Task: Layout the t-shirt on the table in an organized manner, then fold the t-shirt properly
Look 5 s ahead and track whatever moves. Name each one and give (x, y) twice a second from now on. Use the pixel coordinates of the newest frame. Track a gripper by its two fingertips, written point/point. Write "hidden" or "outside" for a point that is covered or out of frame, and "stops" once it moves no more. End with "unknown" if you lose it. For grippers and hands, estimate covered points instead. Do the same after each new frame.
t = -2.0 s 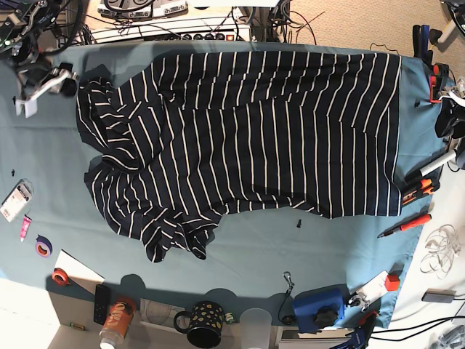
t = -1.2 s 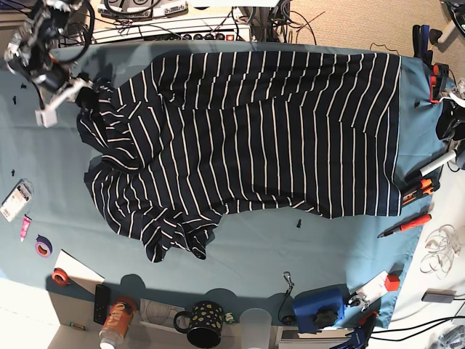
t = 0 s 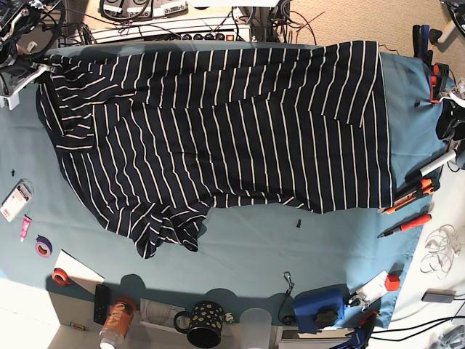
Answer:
robot's left gripper: (457, 141)/(443, 140) (457, 141)/(443, 140) (457, 141)/(443, 140) (457, 141)/(443, 140) (457, 141)/(443, 140) (442, 141)/(428, 139) (419, 139)/(405, 135) (420, 141)/(405, 137) (444, 183)/(426, 181) (412, 201)/(396, 202) (404, 194)/(388, 196)
robot's right gripper: (49, 72)/(48, 72) (1, 96)/(0, 96) (81, 96)/(80, 96) (108, 115)/(108, 116) (134, 161)/(134, 161) (127, 195)/(117, 199) (143, 224)/(131, 225) (167, 217)/(156, 217) (159, 216)/(154, 216) (156, 214)/(152, 215) (155, 214)/(151, 214)

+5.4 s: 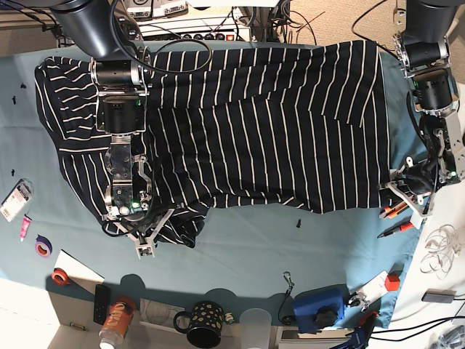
navy white-striped t-shirt: (222, 132) (222, 132) (222, 132) (224, 133) (224, 130) (220, 121) (218, 115) (214, 118) stops
robot's left gripper: (392, 195)/(382, 197) (376, 197)/(375, 198) (379, 203)/(378, 203) (387, 202)/(386, 202) (400, 183)/(399, 183) (414, 159)/(414, 159) (411, 156)/(411, 156) (400, 146)/(400, 146) (380, 134)/(380, 134) (384, 132)/(383, 132) (384, 132)/(383, 132)
robot's right gripper: (155, 214)/(151, 214) (153, 214)/(153, 214) (149, 235)/(149, 235) (128, 231)/(128, 231) (110, 225)/(109, 225) (94, 188)/(93, 187) (60, 181)/(59, 181) (42, 174)/(42, 174) (53, 164)/(53, 164) (103, 169)/(95, 171) (76, 163)/(68, 162)

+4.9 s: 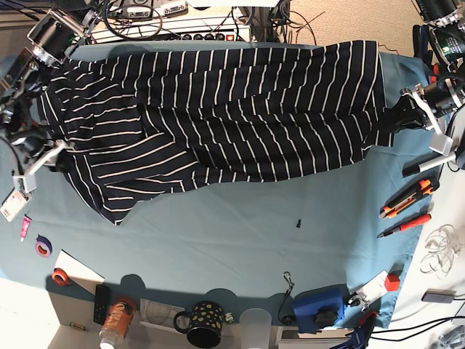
navy white-striped t-shirt: (212, 118) (212, 118) (212, 118) (212, 118) (208, 112) (202, 106) (197, 103) (198, 102) stops
robot's left gripper: (384, 132)/(383, 132) (384, 133)/(383, 132) (384, 133)/(383, 132) (384, 133)/(383, 132) (384, 133)/(383, 132) (383, 130)/(382, 130) (381, 112)/(380, 112) (380, 96)/(379, 96) (383, 86)/(378, 85) (389, 87)/(379, 85) (383, 85)/(373, 85)
robot's right gripper: (73, 162)/(65, 162) (91, 165)/(83, 164) (123, 155)/(115, 156) (116, 186)/(114, 186) (65, 187)/(64, 187) (63, 152)/(62, 152) (32, 151)/(32, 151) (38, 127)/(38, 127) (52, 111)/(51, 111) (78, 108)/(70, 109) (79, 108)/(71, 109)

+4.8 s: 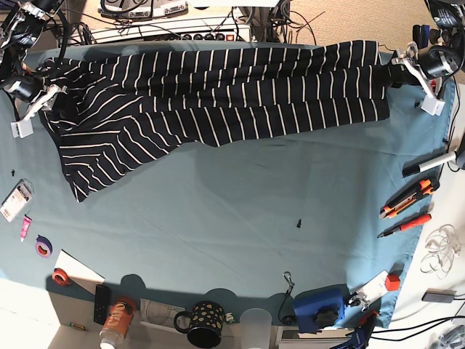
navy white-striped t-shirt: (201, 101) (201, 101) (200, 100) (249, 110) (243, 110) (226, 110) (219, 111) stops
robot's left gripper: (389, 86)/(379, 85) (363, 89)/(353, 88) (357, 90)/(355, 90) (424, 130)/(421, 129) (408, 129)/(406, 128) (348, 118)/(346, 117) (284, 134)/(281, 132) (261, 132)/(259, 130) (234, 141)/(217, 129) (303, 147)/(283, 138) (286, 106)/(269, 97)
robot's right gripper: (79, 108)/(71, 109) (79, 108)/(71, 109) (80, 110)/(72, 111) (80, 116)/(73, 117) (79, 125)/(71, 125) (83, 128)/(75, 128) (89, 126)/(82, 127) (93, 124)/(85, 124) (92, 125)/(85, 125) (90, 124)/(83, 124) (89, 127)/(82, 127)

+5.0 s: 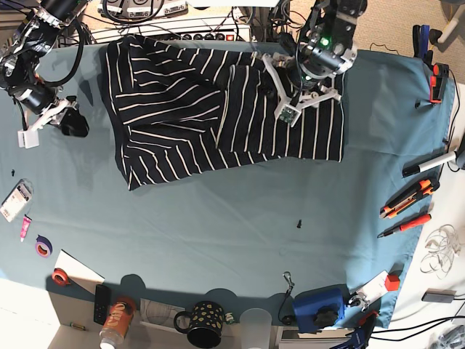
navy white-striped t-shirt: (217, 110) (217, 110) (217, 110) (217, 110) (218, 110) (220, 110) (176, 112) (131, 114) (115, 116) (136, 121) (154, 123)
robot's left gripper: (286, 106)/(269, 97) (282, 105)/(265, 96) (281, 104)/(264, 95) (281, 104)/(264, 95) (281, 105)/(264, 96) (274, 114)/(256, 104) (274, 127)/(254, 116) (274, 116)/(254, 105) (304, 106)/(304, 106) (360, 100)/(359, 100) (369, 99)/(368, 98)
robot's right gripper: (89, 127)/(82, 127) (97, 131)/(83, 132) (103, 116)/(92, 113) (133, 116)/(125, 115) (154, 114)/(146, 114) (173, 111)/(163, 113) (172, 110)/(171, 111) (80, 117)/(78, 117) (54, 121)/(52, 121) (95, 135)/(93, 136) (155, 136)/(153, 138)

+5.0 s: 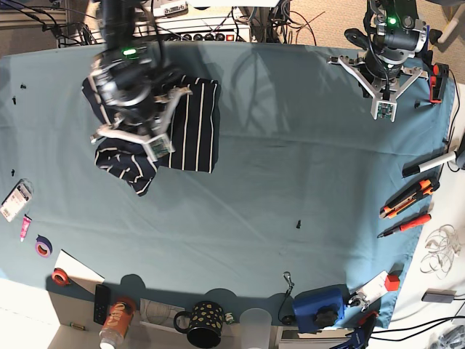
robot's left gripper: (369, 99)/(368, 98) (369, 101)/(368, 101) (369, 101)/(368, 101) (369, 102)/(368, 102) (359, 103)/(358, 103) (283, 83)/(270, 74) (246, 86)/(230, 73) (218, 84)/(205, 71) (191, 85)/(178, 72) (187, 91)/(176, 78) (184, 96)/(171, 84)
robot's right gripper: (155, 136)/(153, 138) (164, 106)/(151, 114) (161, 138)/(148, 144) (177, 141)/(165, 148) (197, 180)/(183, 186) (94, 168)/(80, 167) (92, 108)/(79, 109) (121, 102)/(109, 106) (128, 108)/(116, 111) (50, 105)/(38, 103) (50, 102)/(37, 99)

